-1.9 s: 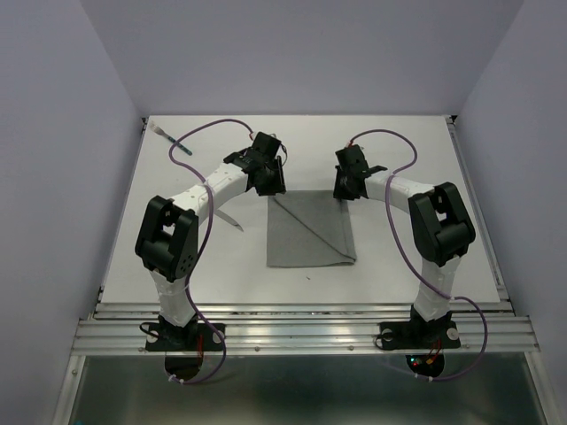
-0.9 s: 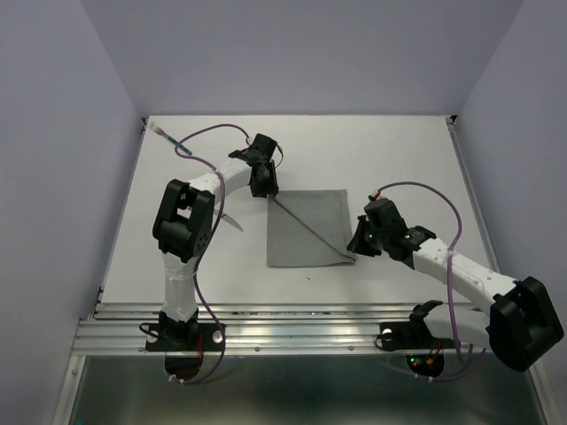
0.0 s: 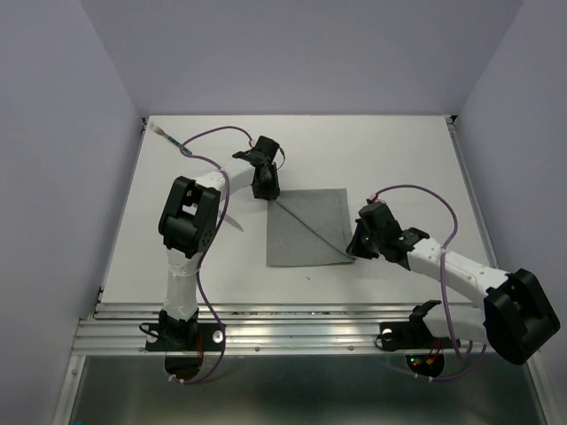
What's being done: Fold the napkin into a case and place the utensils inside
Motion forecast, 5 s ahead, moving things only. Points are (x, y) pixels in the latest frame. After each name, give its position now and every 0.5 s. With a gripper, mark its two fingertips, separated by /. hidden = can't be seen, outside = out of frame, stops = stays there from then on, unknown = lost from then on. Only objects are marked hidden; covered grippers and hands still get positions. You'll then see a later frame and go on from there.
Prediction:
gray cloth napkin: (309, 228) (308, 227) (302, 226) (296, 224) stops
robot's left gripper: (269, 198)/(276, 197) (268, 197)/(275, 196) (261, 169)/(271, 167) (267, 181)/(281, 179) (270, 201)/(291, 202) (309, 238)/(332, 247) (314, 251)/(331, 260) (317, 255)/(330, 263) (319, 257)/(326, 262) (321, 256)/(321, 256) (318, 252)/(318, 252)
robot's right gripper: (348, 249)/(348, 249) (347, 251)/(347, 251) (360, 245)/(360, 245) (333, 254)/(333, 254) (354, 238)/(362, 241) (373, 228)/(393, 239) (373, 229)/(392, 239) (372, 228)/(392, 238) (372, 228)/(392, 238) (372, 229)/(393, 239) (351, 225)/(369, 236)

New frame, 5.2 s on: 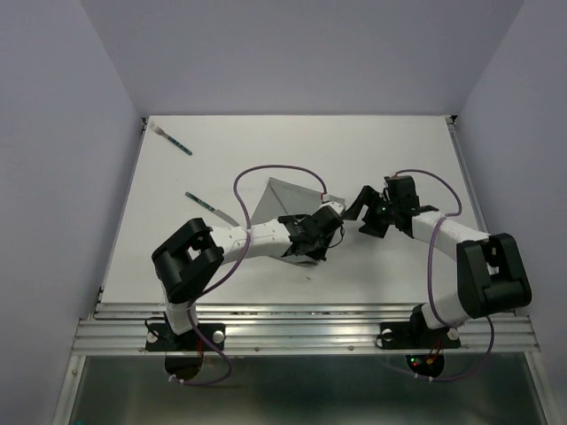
gray cloth napkin: (293, 221) (293, 221) (292, 220) (289, 223) (302, 217) (332, 198) (364, 185) (396, 203) (401, 225) (367, 229) (352, 221)
robot's left gripper: (321, 253)/(321, 253) (319, 250)/(319, 250) (318, 248)/(318, 248) (318, 248)/(318, 248) (318, 243)/(318, 243) (331, 212)/(331, 212) (351, 204)/(351, 204) (386, 232)/(386, 232) (405, 256)/(405, 256) (342, 223)/(342, 223) (319, 215)/(319, 215)
robot's right gripper: (340, 217)/(357, 229) (327, 211)/(339, 222) (323, 207)/(331, 216) (325, 212)/(325, 212) (332, 202)/(332, 202) (348, 162)/(348, 162) (380, 152)/(380, 152) (418, 168)/(418, 168) (427, 188)/(427, 188) (362, 177)/(362, 177) (331, 173)/(331, 173)

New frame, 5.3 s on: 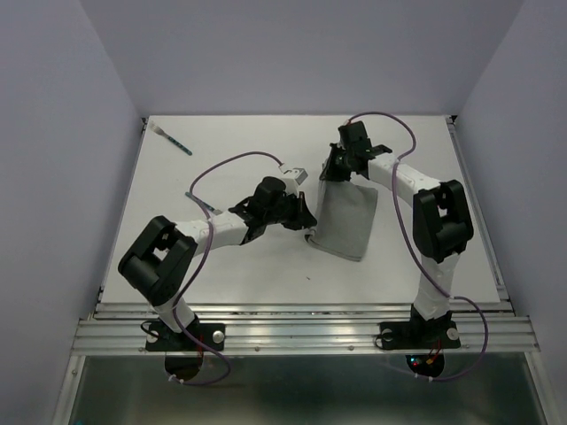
gray cloth napkin: (342, 215) (340, 220) (338, 220) (335, 217) (331, 215) (331, 214) (331, 213) (331, 212) (332, 212) (332, 216) (333, 230)
robot's left gripper: (316, 222)/(316, 222) (310, 232)/(310, 232) (304, 240)/(309, 240) (295, 248)/(311, 250) (284, 235)/(301, 236) (299, 207)/(311, 207) (296, 230)/(301, 229) (296, 232)/(301, 232) (297, 227)/(302, 227) (295, 242)/(299, 242) (293, 257)/(302, 257)
robot's right gripper: (324, 176)/(324, 176) (312, 187)/(312, 187) (305, 193)/(305, 193) (305, 188)/(305, 188) (289, 182)/(309, 183) (360, 168)/(362, 169) (358, 179)/(359, 179) (362, 180)/(363, 180) (363, 183)/(365, 184) (363, 186)/(364, 187) (366, 200)/(374, 204)

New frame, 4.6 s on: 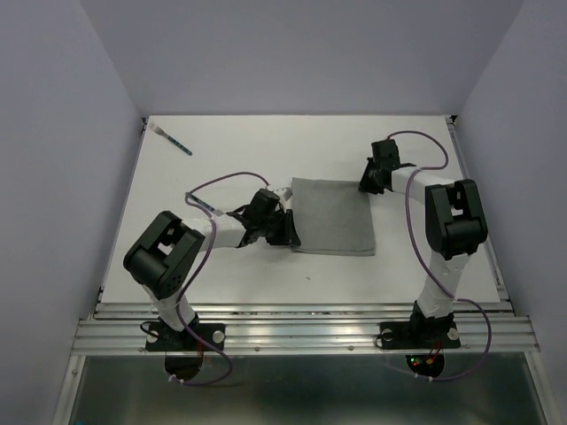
gray cloth napkin: (332, 217) (333, 230) stops
robot's left gripper: (296, 243)/(300, 243) (291, 255)/(301, 255) (289, 235)/(300, 235) (287, 238)/(299, 237) (288, 238)/(300, 238) (288, 239)/(300, 239) (287, 238)/(299, 238) (287, 236)/(299, 236) (291, 230)/(303, 230) (328, 203)/(337, 202) (343, 201)/(348, 200)
robot's right gripper: (363, 188)/(364, 189) (368, 197)/(378, 202) (376, 239)/(387, 246) (375, 254)/(382, 259) (374, 259)/(377, 261) (374, 256)/(374, 256) (363, 244)/(363, 244) (367, 247)/(367, 247) (368, 229)/(380, 234) (362, 199)/(373, 203) (357, 193)/(365, 196)

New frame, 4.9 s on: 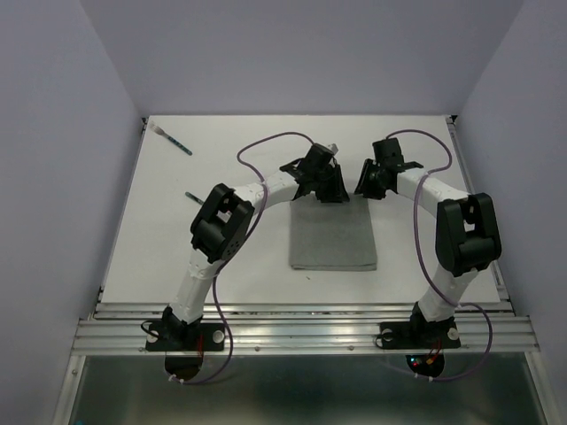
gray cloth napkin: (331, 232) (331, 231) (331, 230) (329, 230) (315, 232) (312, 232) (312, 232) (312, 232) (312, 232) (316, 229) (308, 233)
robot's left gripper: (343, 201)/(348, 200) (340, 202)/(345, 200) (329, 202)/(336, 201) (319, 190)/(328, 189) (305, 199)/(321, 198) (315, 195)/(338, 198) (346, 199)/(367, 207) (343, 208)/(362, 217) (344, 211)/(360, 218) (350, 209)/(350, 209) (346, 216)/(346, 216)
robot's right gripper: (358, 192)/(365, 195) (360, 195)/(373, 200) (365, 207)/(378, 213) (367, 242)/(373, 246) (339, 262)/(344, 264) (379, 226)/(397, 239) (403, 211)/(418, 227) (403, 210)/(418, 226) (402, 209)/(417, 226) (402, 208)/(417, 225) (397, 208)/(412, 224)

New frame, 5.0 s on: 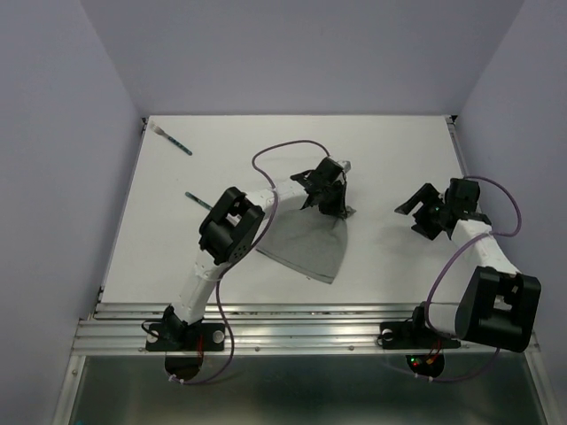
gray cloth napkin: (307, 233) (308, 234) (311, 234) (314, 233) (317, 232) (321, 229) (316, 230) (306, 231) stops
robot's left gripper: (346, 216)/(346, 216) (349, 215)/(349, 215) (347, 208)/(347, 208) (344, 204)/(344, 204) (341, 200)/(341, 200) (341, 188)/(341, 188) (334, 195)/(334, 195) (332, 196)/(332, 196) stops
robot's right gripper: (396, 209)/(411, 225) (350, 235)/(366, 246) (330, 241)/(343, 249) (333, 239)/(336, 241) (354, 232)/(354, 232) (348, 230)/(353, 230) (336, 236)/(341, 237) (318, 240)/(323, 240) (313, 233)/(322, 234) (321, 237)/(337, 241) (326, 239)/(345, 244)

